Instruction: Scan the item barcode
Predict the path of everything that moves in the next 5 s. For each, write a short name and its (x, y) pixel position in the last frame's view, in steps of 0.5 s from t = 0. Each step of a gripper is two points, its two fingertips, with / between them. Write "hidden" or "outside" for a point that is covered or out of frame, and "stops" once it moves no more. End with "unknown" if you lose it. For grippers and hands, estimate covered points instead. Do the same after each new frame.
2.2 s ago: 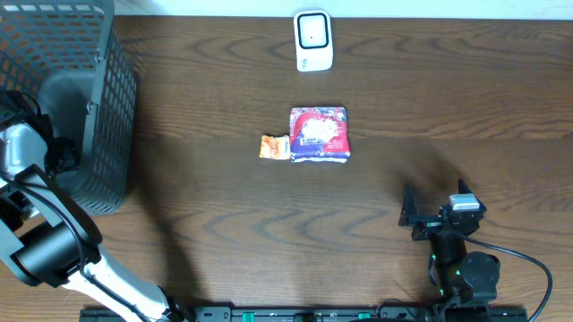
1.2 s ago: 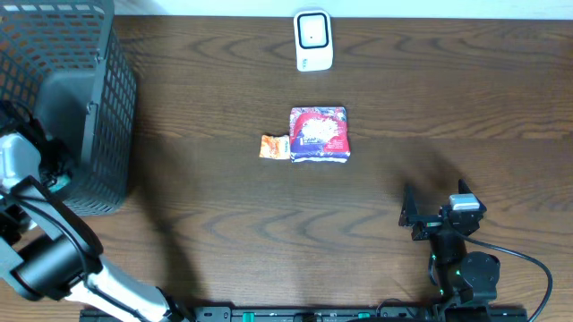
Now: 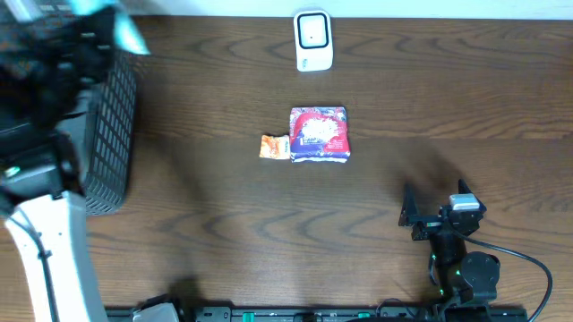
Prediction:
teal snack packet: (113, 16) (237, 56) (257, 92) (245, 113) (245, 121) (248, 125) (251, 128) stops
left gripper: (113, 20)/(106, 25) (247, 59)/(239, 62) (268, 92)/(260, 94) (254, 111)/(245, 112) (254, 119)/(244, 119) (257, 123)/(247, 123) (261, 125)/(247, 124) (265, 113)/(239, 111) (238, 59)/(217, 62) (141, 60)/(121, 67) (60, 67)/(42, 78)

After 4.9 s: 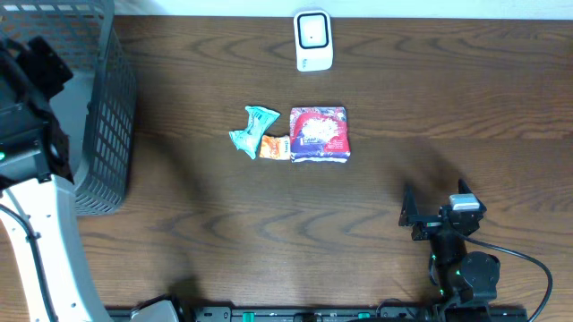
red candy bar: hidden hidden (47, 165) (47, 165) (47, 165) (47, 165) (50, 164) (54, 152) (64, 103) (119, 43) (199, 52)
left gripper: (63, 61)/(45, 72) (49, 93)/(30, 102) (44, 123)/(23, 131) (63, 144)/(40, 147) (68, 153)/(43, 155) (64, 158)/(42, 159) (60, 159)/(46, 159) (62, 145)/(51, 146) (71, 103)/(61, 105) (124, 54)/(115, 58) (204, 60)/(195, 63)

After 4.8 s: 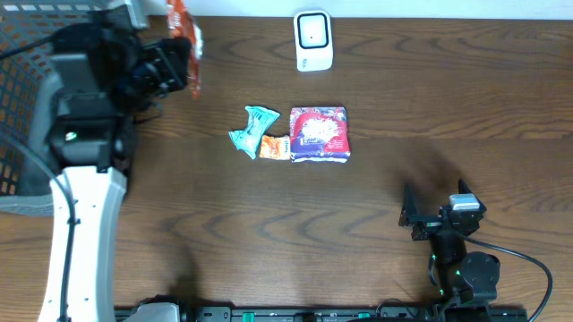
red candy bar: (185, 43) (220, 67) (229, 88) (226, 110) (230, 124) stops
left gripper: (190, 52)/(181, 55) (224, 71)/(215, 73) (235, 87)/(226, 89) (234, 105)/(224, 106) (240, 112)/(227, 112) (244, 91)/(224, 95) (230, 104)/(209, 110) (216, 141)/(198, 146) (213, 163)/(195, 168) (212, 176)/(194, 180) (211, 184)/(193, 187)

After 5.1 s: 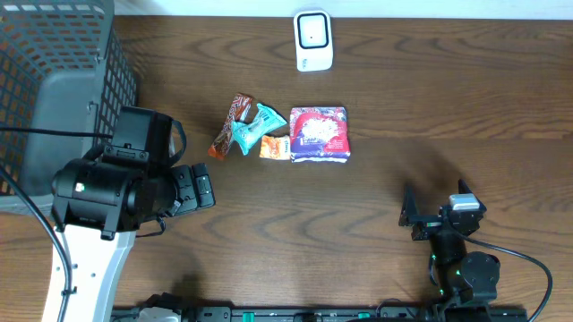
left gripper: (211, 185)/(193, 189) (198, 176)/(181, 182) (166, 171)/(150, 181) stops
right gripper: (407, 184)/(461, 180) (407, 184)/(461, 180) (400, 184)/(441, 183) (398, 186)/(419, 184) (395, 187)/(415, 177) (380, 177)/(410, 166) (348, 164)/(379, 157) (322, 164)/(346, 157) (307, 164)/(326, 157) (309, 162)/(327, 156) (311, 160)/(328, 154)

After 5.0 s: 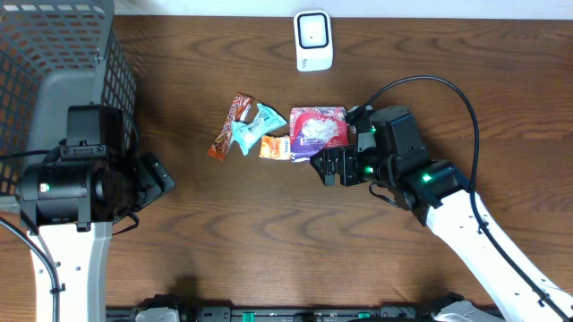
pink and purple pouch: (319, 134) (319, 134) (319, 134) (319, 134) (319, 134) (323, 133) (332, 129) (342, 125) (364, 116) (367, 124) (367, 131)
right gripper: (311, 160)/(328, 154) (311, 160)/(328, 154) (311, 158)/(328, 152) (309, 145)/(330, 142) (310, 126)/(334, 127) (317, 123)/(338, 125) (330, 123)/(346, 126) (344, 124)/(353, 126) (369, 118)/(376, 120) (372, 126)/(379, 128) (369, 126)/(377, 128)

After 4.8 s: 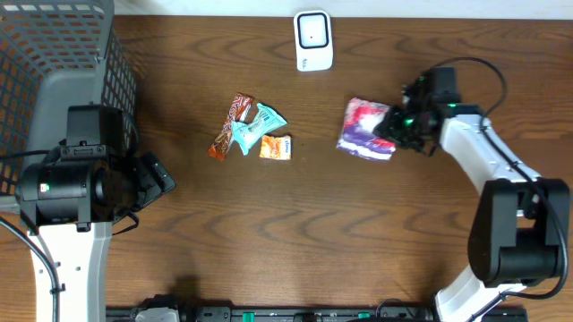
pink and purple pouch: (369, 130) (363, 133) (358, 136) stops
right gripper: (374, 131)/(381, 132) (360, 119)/(372, 121) (346, 111)/(363, 114) (329, 123)/(350, 123) (315, 131)/(340, 130) stops

